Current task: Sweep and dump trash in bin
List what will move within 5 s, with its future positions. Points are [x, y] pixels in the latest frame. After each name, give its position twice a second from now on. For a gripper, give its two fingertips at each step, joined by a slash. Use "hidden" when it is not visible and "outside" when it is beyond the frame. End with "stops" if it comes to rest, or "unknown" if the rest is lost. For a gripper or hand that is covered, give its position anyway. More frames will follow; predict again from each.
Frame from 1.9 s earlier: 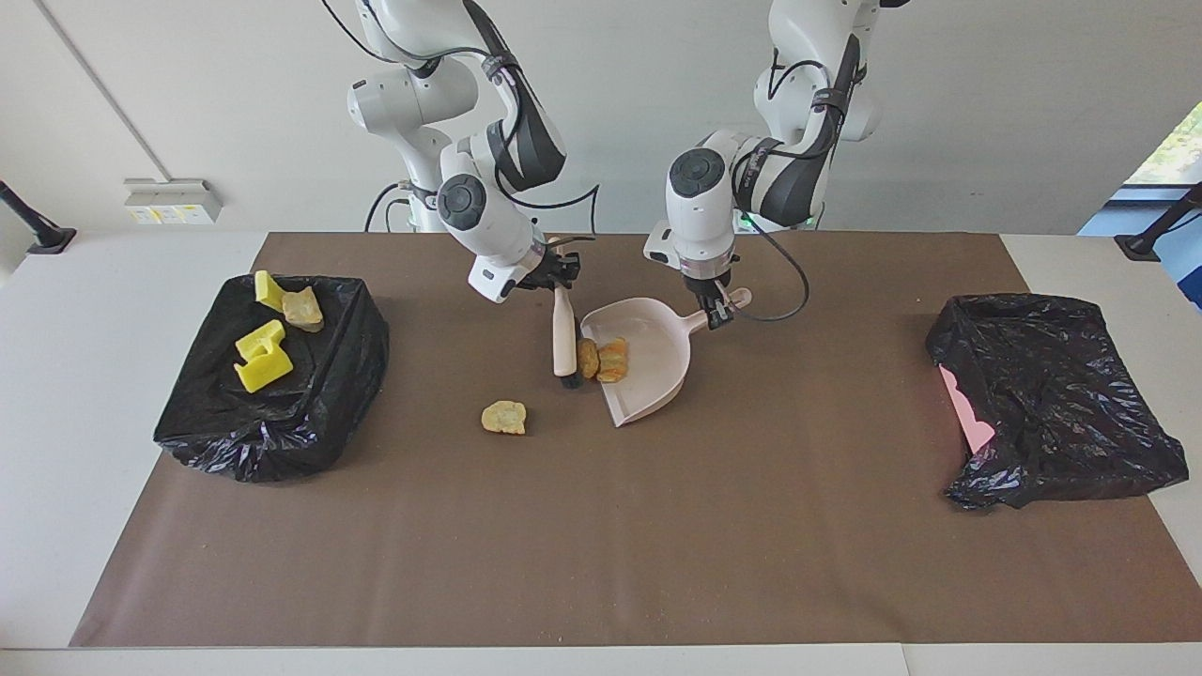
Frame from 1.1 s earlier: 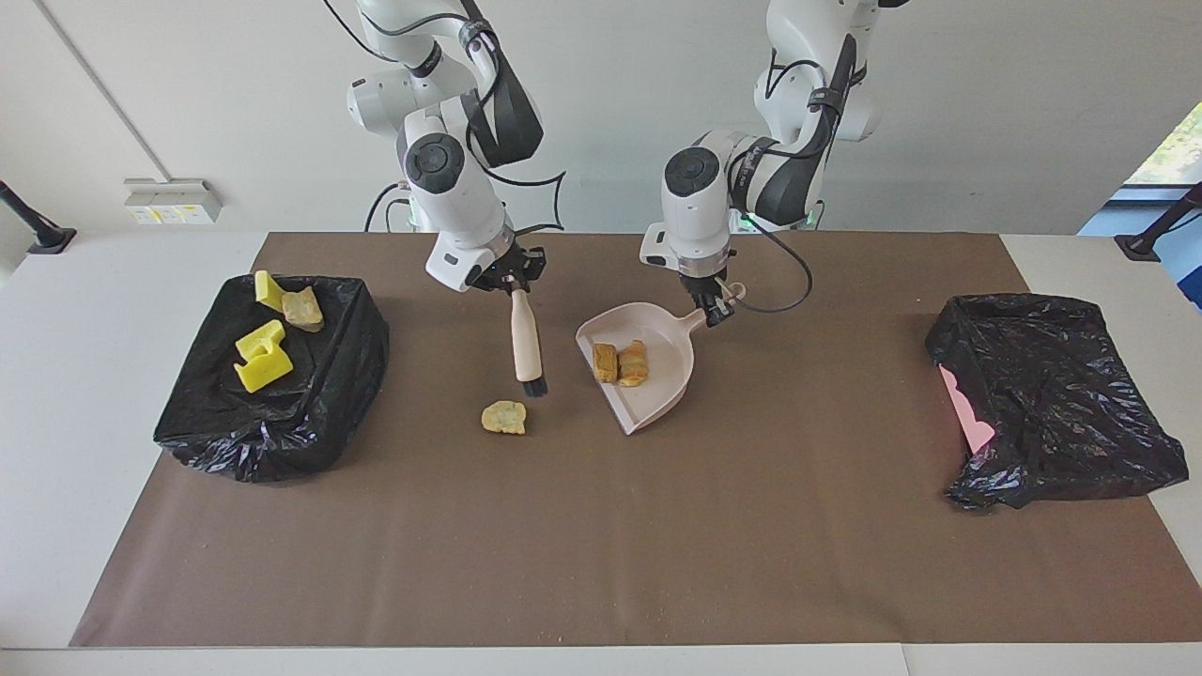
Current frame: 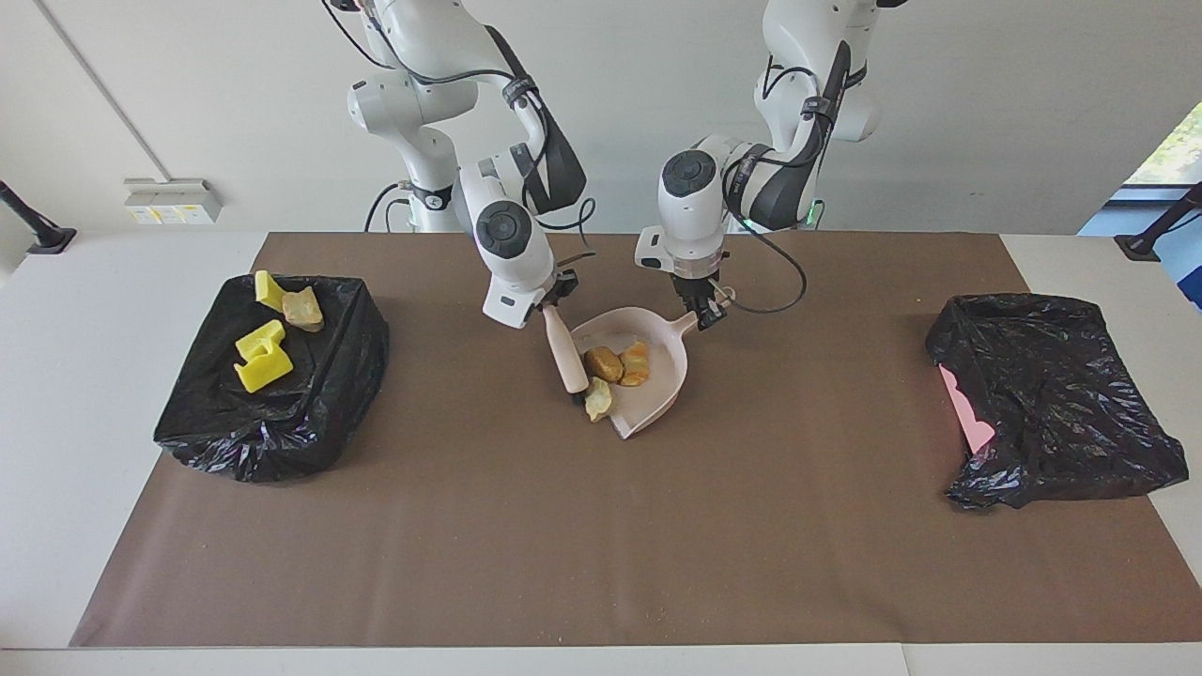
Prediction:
beige hand brush with black bristles: [562, 346] [601, 323] [547, 293] [561, 265] [574, 267] [587, 268] stops
pink dustpan: [635, 364] [635, 364] [644, 364] [741, 377] [889, 352] [1038, 326] [1108, 323] [1156, 324] [1168, 327] [1133, 341] [999, 380]
brown bread roll: [603, 362] [627, 364] [631, 357] [719, 366] [867, 339] [1016, 311] [1076, 313] [1064, 342] [1010, 368] [1007, 370] hidden
small golden croissant: [635, 364] [657, 359] [667, 362] [758, 379] [910, 354] [1063, 328] [1130, 322] [1136, 331] [1064, 422] stops
pale yellow bread piece: [597, 398] [629, 400] [635, 394] [717, 403] [874, 377] [1032, 350] [1106, 354] [1099, 385] [1042, 378] [1039, 377] hidden
robot's left gripper: [693, 317]/[703, 328] [695, 319]/[704, 330] [712, 327]/[719, 339] [810, 350]/[816, 365] [983, 323]/[994, 339] [1128, 287]/[1143, 302] outside outside outside outside [1058, 296]/[1080, 306]
robot's right gripper: [544, 306]/[556, 301] [585, 279]/[597, 275] [546, 243]/[559, 242] [558, 221]/[570, 221] [566, 230]/[578, 230] [582, 238]/[594, 238] [580, 241]/[600, 241] [571, 270]/[617, 269] [501, 308]/[554, 310] [430, 272]/[491, 276] [363, 230]/[431, 234]

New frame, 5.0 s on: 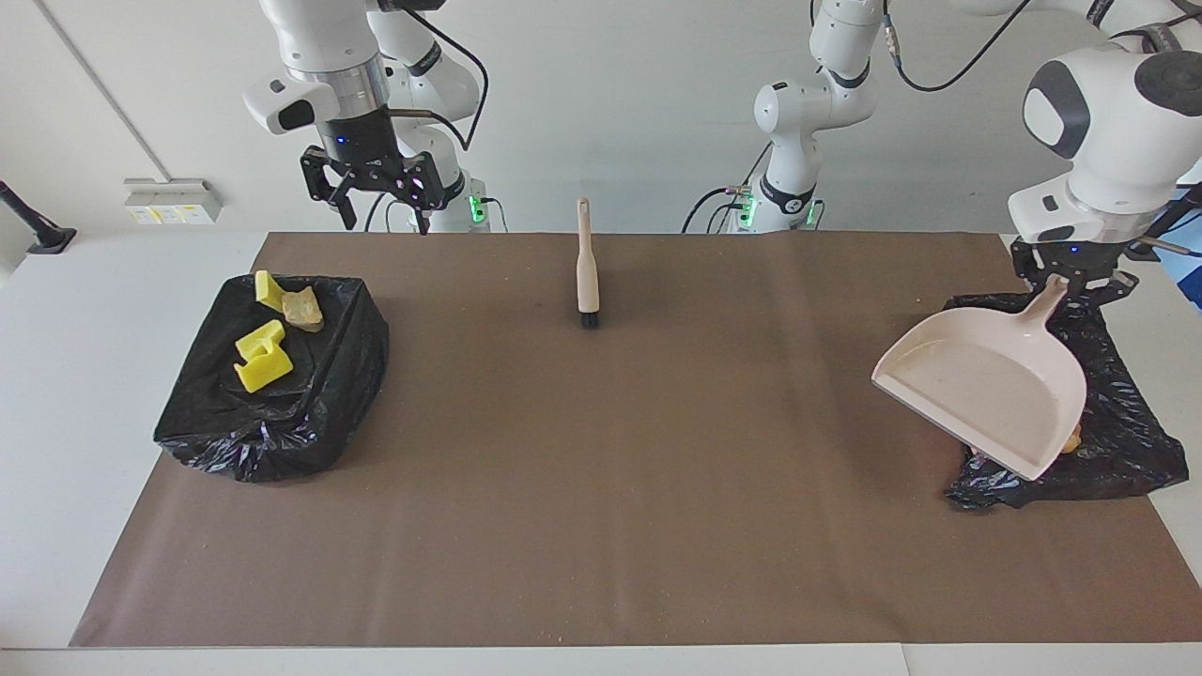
pink dustpan: [988, 383] [839, 417] [733, 435] [658, 446] [625, 456] stops
robot's left gripper: [1042, 298]/[1065, 308] [856, 330]/[876, 337] [707, 359]/[724, 362] [649, 365]/[667, 366] [605, 383]/[623, 382] [603, 384]/[620, 383] [603, 384]/[620, 384] [598, 384]/[625, 383] [628, 358]/[684, 356] [785, 309]/[849, 311] [854, 228]/[919, 233]
robot's right gripper: [356, 226]/[424, 231] [250, 180]/[321, 184] [249, 220]/[318, 222] [257, 212]/[325, 216] [254, 217]/[323, 220] stops

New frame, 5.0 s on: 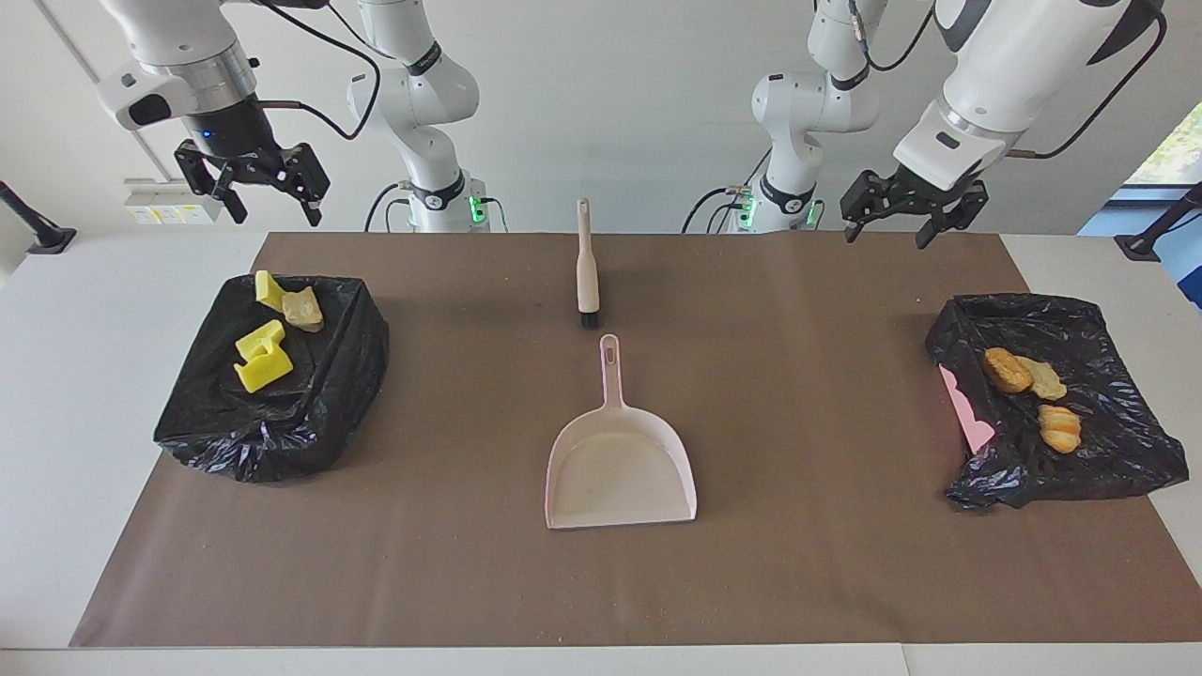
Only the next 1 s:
robot's left gripper: [853, 234]/[919, 239] [863, 202]/[927, 208] [911, 209]/[974, 214]

